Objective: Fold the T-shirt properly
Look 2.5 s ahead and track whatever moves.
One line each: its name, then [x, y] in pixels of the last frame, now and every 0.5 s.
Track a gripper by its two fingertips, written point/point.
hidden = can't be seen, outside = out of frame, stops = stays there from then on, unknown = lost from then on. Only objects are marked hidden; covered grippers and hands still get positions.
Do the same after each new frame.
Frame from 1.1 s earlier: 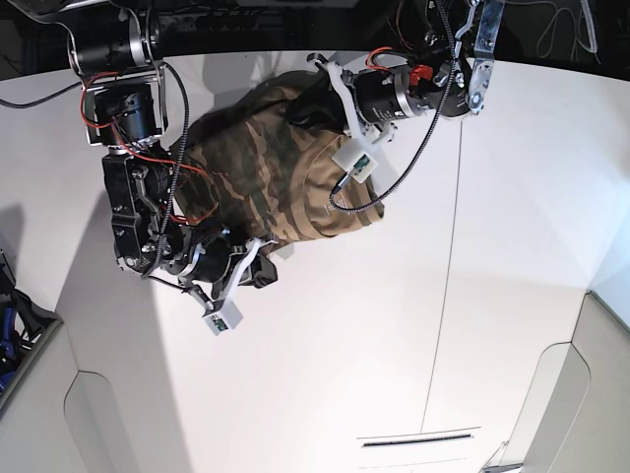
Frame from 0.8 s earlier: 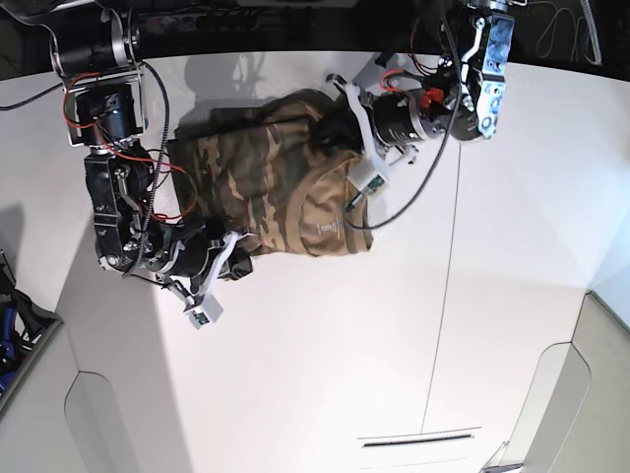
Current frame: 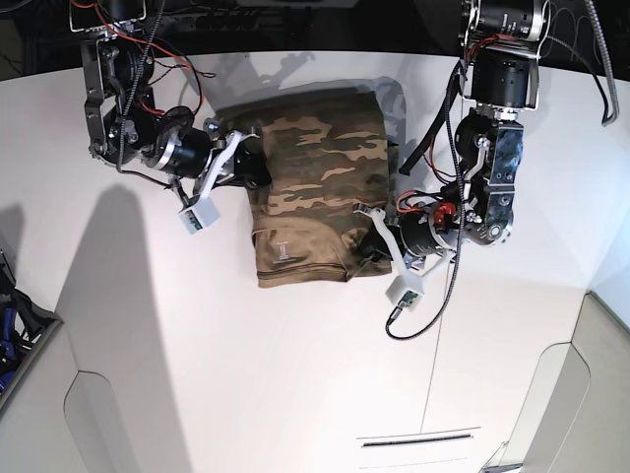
robot's left gripper: [362, 256]/[355, 252] [377, 265]/[369, 260] [426, 195]/[419, 189] [446, 33]/[439, 27] outside outside
robot's right gripper: [265, 182]/[264, 182] [220, 199]/[220, 200] [153, 137]/[152, 137] [147, 22]/[147, 23] outside outside

